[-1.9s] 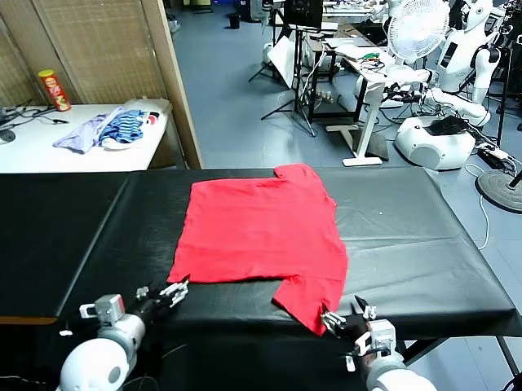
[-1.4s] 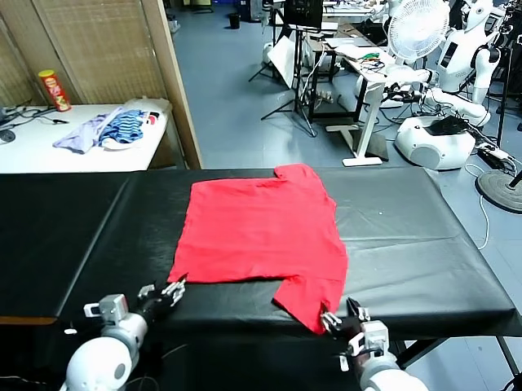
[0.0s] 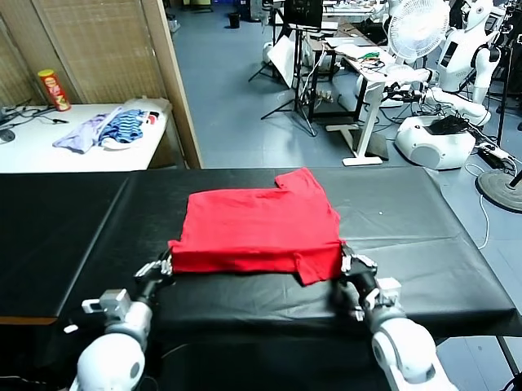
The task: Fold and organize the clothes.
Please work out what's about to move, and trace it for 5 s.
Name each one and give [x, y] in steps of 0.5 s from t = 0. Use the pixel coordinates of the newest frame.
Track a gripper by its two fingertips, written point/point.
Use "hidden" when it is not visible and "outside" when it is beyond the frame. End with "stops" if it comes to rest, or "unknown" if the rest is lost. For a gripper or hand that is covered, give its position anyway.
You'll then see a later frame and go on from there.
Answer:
red T-shirt: [263, 228] [263, 228] [263, 228] [260, 239] [258, 249] [257, 256] stops
robot's left gripper: [172, 247]/[175, 247] [163, 250]/[180, 248] [161, 265]/[190, 263] [170, 271]/[173, 270] [162, 294]/[165, 294] [141, 291]/[174, 289] [159, 222]/[188, 221] [171, 219]/[196, 216] [183, 218]/[191, 217] [185, 209]/[187, 209] [172, 218]/[175, 218]
robot's right gripper: [334, 235]/[331, 236] [356, 246]/[328, 253] [347, 265]/[333, 268] [348, 276]/[345, 277] [351, 297]/[340, 300] [371, 254]/[338, 260] [351, 197]/[324, 200] [328, 196]/[304, 198] [313, 198]/[308, 198] [314, 190]/[312, 190] [336, 212]/[334, 213]

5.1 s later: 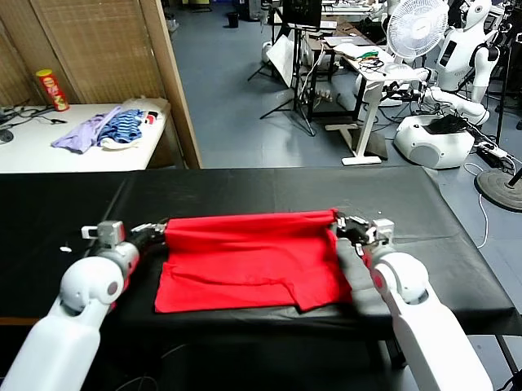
red T-shirt: [254, 261] [254, 275] [254, 278] [254, 278] [253, 278] [250, 271] [249, 270] [250, 270] [239, 267] [222, 264] [230, 263]
robot's left gripper: [169, 221]/[171, 221] [160, 251]/[163, 251] [146, 269]/[174, 272] [162, 250]/[190, 246] [173, 258]/[178, 257] [167, 239]/[170, 239] [150, 246]/[176, 240] [165, 269]/[182, 265] [139, 258]/[144, 258] [152, 247]/[157, 248] [242, 248]/[245, 248]
robot's right gripper: [337, 219]/[335, 219] [336, 259]/[334, 259] [367, 240]/[338, 245] [345, 230]/[318, 233] [325, 235]/[322, 236] [330, 233]/[318, 235] [349, 231]/[318, 235] [349, 228]/[317, 234] [362, 232]/[329, 236] [364, 238]/[330, 241] [368, 246]/[333, 247]

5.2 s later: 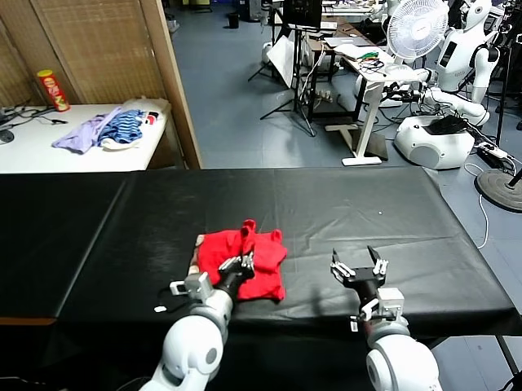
red T-shirt: [240, 263] [254, 267] [252, 268] [251, 268] [250, 269] [249, 268] [229, 264] [186, 257] [168, 255] [162, 255] [163, 256]
robot's left gripper: [251, 248]/[254, 247] [275, 254]/[289, 250] [209, 242]/[235, 236] [197, 257]/[223, 252] [201, 260]/[224, 252] [209, 258]/[222, 250] [202, 256]/[204, 255] [144, 236]/[148, 237] [147, 217]/[151, 219] [231, 248]/[258, 258] [190, 214]/[226, 220]
robot's right gripper: [366, 245]/[332, 247] [353, 241]/[320, 245] [306, 237]/[277, 246] [312, 228]/[285, 240] [321, 237]/[290, 243] [323, 240]/[291, 245] [343, 250]/[310, 254] [350, 253]/[316, 257] [349, 255]/[315, 259] [318, 257]/[287, 262] [234, 261]/[209, 265]

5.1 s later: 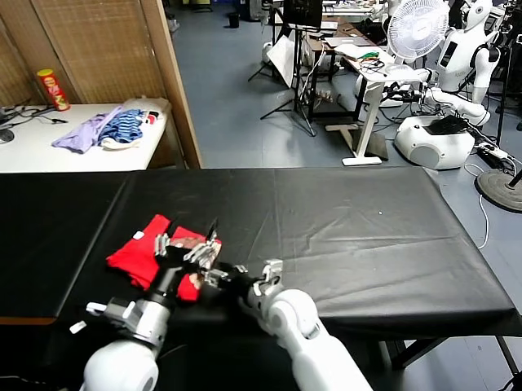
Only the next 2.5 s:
red T-shirt: [163, 257] [189, 249] [214, 239] stops
robot's left gripper: [185, 215]/[221, 221] [170, 221]/[206, 225] [166, 231]/[202, 234] [167, 257]/[201, 259] [150, 305]/[187, 306] [142, 318]/[180, 317]
robot's right gripper: [224, 262]/[199, 266] [221, 249]/[219, 249] [273, 227]/[257, 240] [338, 247]/[305, 260] [368, 303]/[328, 308] [372, 327]/[333, 331]

